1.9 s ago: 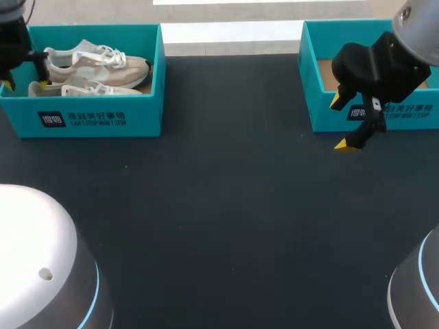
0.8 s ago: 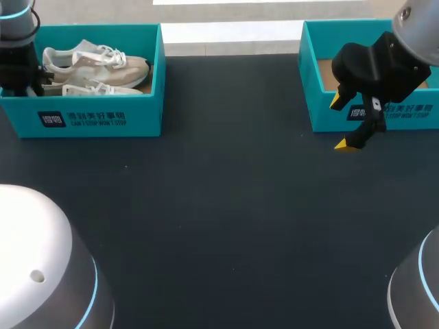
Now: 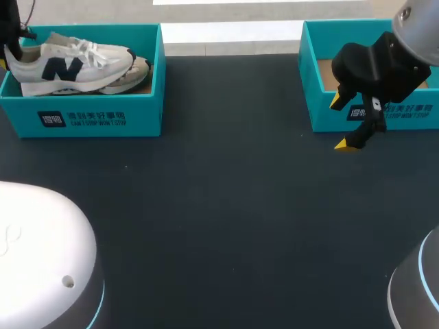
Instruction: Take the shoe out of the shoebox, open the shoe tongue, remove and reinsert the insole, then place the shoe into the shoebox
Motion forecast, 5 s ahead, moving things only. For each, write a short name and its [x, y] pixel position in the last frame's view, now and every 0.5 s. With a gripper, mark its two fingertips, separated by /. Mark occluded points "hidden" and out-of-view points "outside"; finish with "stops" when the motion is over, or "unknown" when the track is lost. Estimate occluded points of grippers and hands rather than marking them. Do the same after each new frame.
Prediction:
white sneaker with black logo: [71, 66] [63, 47] [62, 46] [60, 51] [81, 75] [109, 104] [123, 120] [131, 128] [173, 152] [207, 168] [222, 183]
black insole: hidden hidden hidden hidden hidden hidden [126, 127] [132, 134] [174, 158] [207, 174] [222, 188]
robot's left gripper: [13, 70]/[8, 69] [2, 50]/outside [2, 50]/outside outside [3, 78]/outside [34, 103]/[27, 102] [53, 119]/[46, 118] [51, 121]/[45, 120] [96, 151]/[89, 150] [131, 166]/[124, 165] [152, 179]/[146, 178]

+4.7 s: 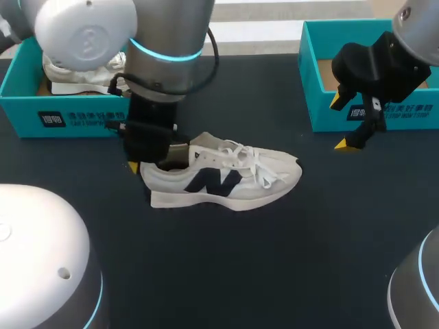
white sneaker with black logo: [220, 175] [223, 190] [225, 203] [225, 211] stops
black insole: [221, 180] [224, 195] [225, 207] [225, 213] stops
robot's left gripper: [142, 173]/[136, 172] [152, 187]/[147, 186] [156, 198]/[150, 197] [161, 212]/[155, 211] [166, 213]/[151, 211] [180, 204]/[141, 203] [159, 184]/[118, 192] [151, 175]/[111, 187] [137, 169]/[101, 190] [124, 173]/[97, 201] [123, 170]/[107, 202]

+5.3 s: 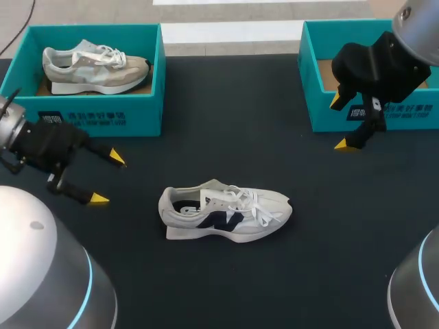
robot's left gripper: [121, 169]/[108, 203] [121, 180]/[114, 214] [126, 192]/[123, 225] [130, 192]/[126, 225] [151, 198]/[148, 230] [164, 199]/[162, 231] [171, 205]/[170, 235] [179, 204]/[178, 235] [184, 208]/[184, 237] stops

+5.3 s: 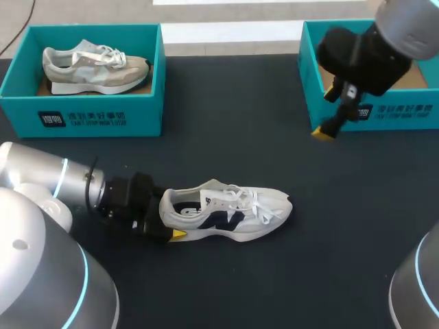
robot's right gripper: [318, 139]/[327, 106] [291, 130]/[321, 104] [267, 136]/[308, 122] [241, 159]/[281, 148] [216, 179]/[255, 169] [208, 184]/[248, 180] [196, 192]/[235, 188] [192, 206]/[230, 199] [196, 212]/[232, 202] [201, 214]/[235, 203] [217, 208]/[235, 201]

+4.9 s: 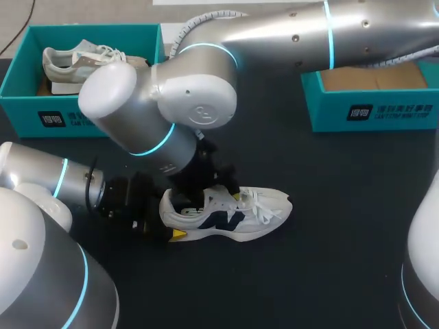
robot's right gripper: [213, 210]/[237, 201] [220, 199]/[230, 195] [244, 187]/[245, 187] [270, 185]/[271, 185] [273, 195]/[274, 195] [269, 192]/[285, 184] [235, 173]/[269, 154] [217, 153]/[244, 123] [210, 161]/[216, 140] [208, 183]/[208, 183] [204, 196]/[204, 196]

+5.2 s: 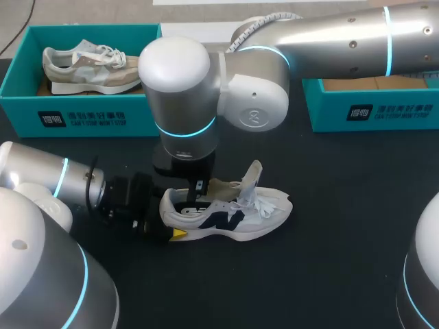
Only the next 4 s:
black insole: [226, 215] [226, 215] [226, 215] [225, 214] [226, 215] [225, 214] [220, 209] [215, 202] [209, 196]
robot's right gripper: [204, 196]/[204, 196] [204, 196]/[204, 196] [209, 206]/[209, 206] [212, 212]/[213, 201] [208, 217]/[208, 214] [213, 216]/[213, 216] [224, 195]/[224, 195] [206, 181]/[206, 181] [195, 184]/[196, 176]

